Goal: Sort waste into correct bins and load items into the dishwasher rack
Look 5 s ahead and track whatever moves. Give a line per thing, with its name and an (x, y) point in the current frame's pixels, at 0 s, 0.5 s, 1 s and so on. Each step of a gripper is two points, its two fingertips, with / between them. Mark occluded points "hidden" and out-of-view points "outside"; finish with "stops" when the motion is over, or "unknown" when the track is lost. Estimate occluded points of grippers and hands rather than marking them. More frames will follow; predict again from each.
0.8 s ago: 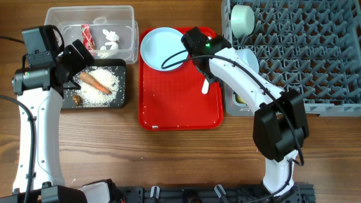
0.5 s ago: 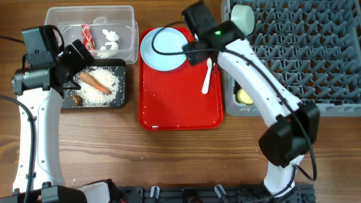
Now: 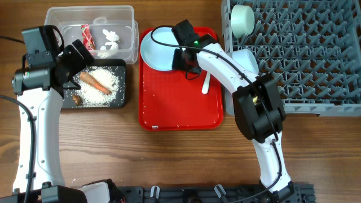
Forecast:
light blue plate: (164, 49) (157, 66) (213, 15) hidden hidden (275, 20) stops
white plastic spoon: (209, 74) (209, 74) (209, 74) (209, 74) (209, 74) (209, 74) (209, 74) (209, 74) (234, 59) (266, 40) (273, 71)
robot's right gripper: (177, 65)/(188, 68) (180, 72)/(181, 72) (252, 3)/(253, 3) outside (274, 2)/outside (192, 32)/(213, 29) (200, 73)/(213, 73) (201, 77)/(212, 77) (203, 76)/(204, 76) (263, 33)/(264, 33) (274, 78)/(275, 78)

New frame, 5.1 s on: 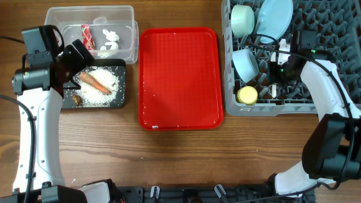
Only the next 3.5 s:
white plastic spoon: (274, 78) (267, 82) (263, 84) stops
robot's left gripper: (60, 70)/(86, 53) (60, 70)/(86, 53) (60, 70)/(86, 53) (60, 70)/(86, 53) (60, 70)/(86, 53) (57, 63)/(87, 49) (87, 105)/(116, 102) (88, 108)/(117, 105)
robot's right gripper: (272, 78)/(273, 78) (280, 51)/(316, 51) (283, 54)/(320, 56) (256, 102)/(284, 100) (250, 106)/(280, 101) stops

